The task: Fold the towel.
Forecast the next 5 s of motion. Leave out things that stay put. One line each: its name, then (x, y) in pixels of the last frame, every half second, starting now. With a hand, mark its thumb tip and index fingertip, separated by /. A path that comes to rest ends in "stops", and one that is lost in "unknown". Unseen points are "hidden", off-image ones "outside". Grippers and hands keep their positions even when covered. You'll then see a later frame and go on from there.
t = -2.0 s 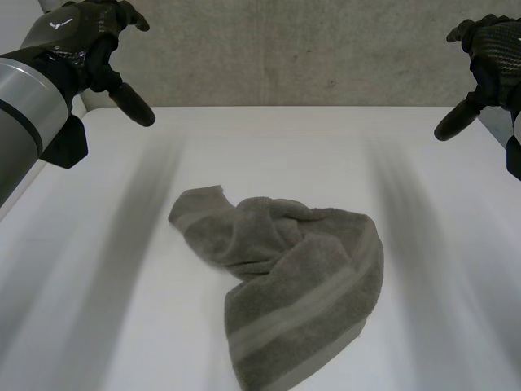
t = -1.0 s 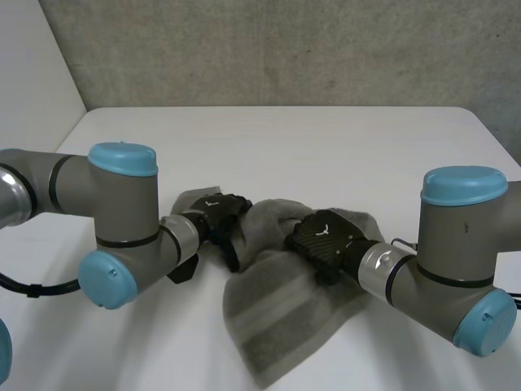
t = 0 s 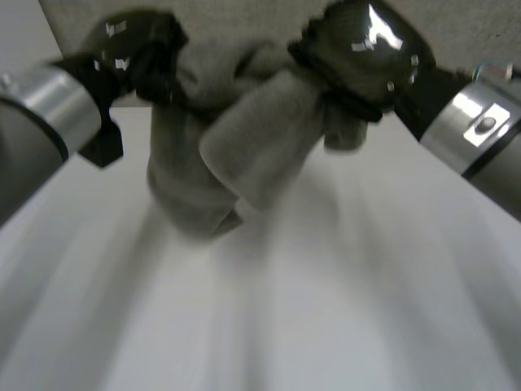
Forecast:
gray towel: (240, 126) (249, 233) (254, 225) (254, 226) (255, 225) (258, 213) (268, 154) (277, 95) (267, 126) (255, 225) (248, 216)
left hand: (173, 98)/(183, 54) (179, 182)/(191, 142) (193, 191)/(205, 137) (173, 203)/(184, 138) (178, 239)/(190, 186) (178, 250)/(189, 209) (158, 163)/(166, 129) (138, 76)/(142, 48) (136, 99)/(140, 78) (149, 205)/(162, 183) (153, 225)/(162, 194)
right hand: (329, 98)/(293, 54) (343, 210)/(309, 181) (347, 190)/(328, 129) (352, 201)/(327, 128) (334, 222)/(312, 171) (326, 220)/(306, 189) (360, 129)/(341, 110) (394, 37)/(375, 31) (387, 91)/(365, 71) (356, 199)/(331, 168) (351, 197)/(323, 156)

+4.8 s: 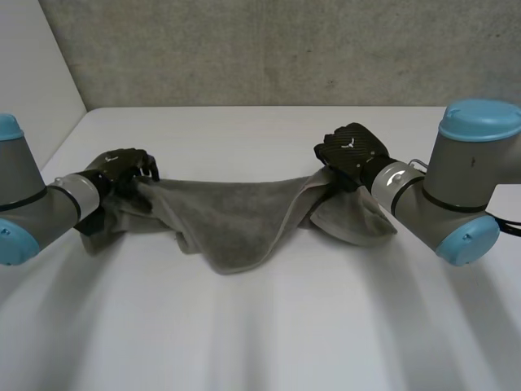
gray towel: (248, 213) (248, 221) (248, 226) (250, 225) (260, 224) (265, 223) (265, 222) (263, 221) (258, 219) (256, 218) (250, 209)
left hand: (147, 207)/(155, 178) (160, 252)/(173, 216) (172, 289)/(190, 245) (176, 282)/(201, 232) (176, 243)/(190, 211) (175, 222)/(183, 198) (174, 212)/(180, 190) (167, 197)/(172, 179) (139, 190)/(146, 175) (126, 194)/(135, 179) (118, 193)/(126, 178)
right hand: (344, 187)/(319, 154) (361, 212)/(329, 159) (373, 233)/(337, 165) (371, 240)/(335, 172) (371, 245)/(335, 179) (371, 249)/(335, 183) (372, 252)/(336, 186) (374, 262)/(336, 193) (355, 321)/(310, 244) (334, 315)/(302, 262) (361, 276)/(337, 234)

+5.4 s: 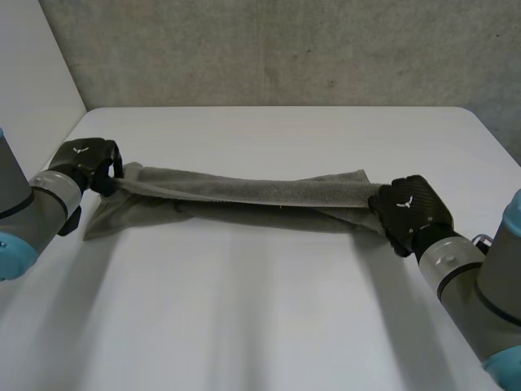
gray towel: (244, 200) (256, 221) (260, 224) (264, 227) (262, 225) (259, 206) (263, 193) (276, 209) (285, 194) (293, 180) (286, 190)
left hand: (112, 191)/(119, 176) (108, 191)/(116, 177) (112, 195)/(120, 181) (116, 200)/(125, 186) (115, 202)/(124, 187) (101, 174)/(113, 158) (91, 132)/(105, 114) (104, 134)/(116, 119) (106, 143)/(118, 126) (108, 152)/(121, 132) (126, 153)/(136, 136)
right hand: (393, 241)/(372, 204) (410, 224)/(384, 183) (399, 263)/(371, 217) (387, 301)/(358, 251) (387, 286)/(365, 248) (406, 209)/(389, 183) (422, 133)/(401, 112) (415, 155)/(394, 134) (441, 155)/(420, 132) (466, 155)/(447, 129) (433, 165)/(415, 138)

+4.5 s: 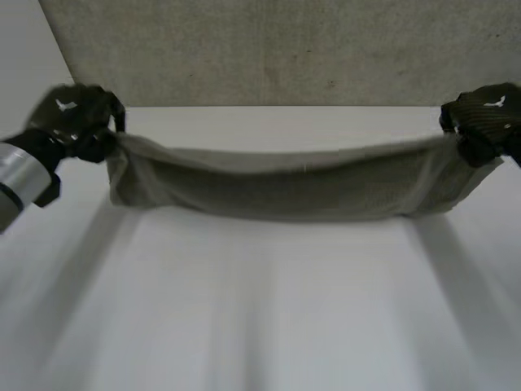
gray towel: (293, 180) (286, 190) (283, 197) stops
left hand: (108, 152)/(121, 132) (126, 153)/(136, 136) (140, 161)/(150, 131) (151, 173)/(164, 119) (154, 183)/(167, 130) (159, 172)/(168, 118) (160, 163)/(168, 108) (142, 161)/(148, 106) (128, 192)/(139, 136) (139, 234)/(159, 182) (136, 230)/(150, 187)
right hand: (466, 155)/(447, 129) (433, 165)/(415, 138) (417, 174)/(398, 136) (412, 182)/(392, 127) (404, 191)/(387, 133) (404, 184)/(388, 127) (407, 170)/(395, 112) (419, 154)/(416, 91) (424, 180)/(420, 115) (416, 230)/(404, 176) (418, 237)/(405, 201)

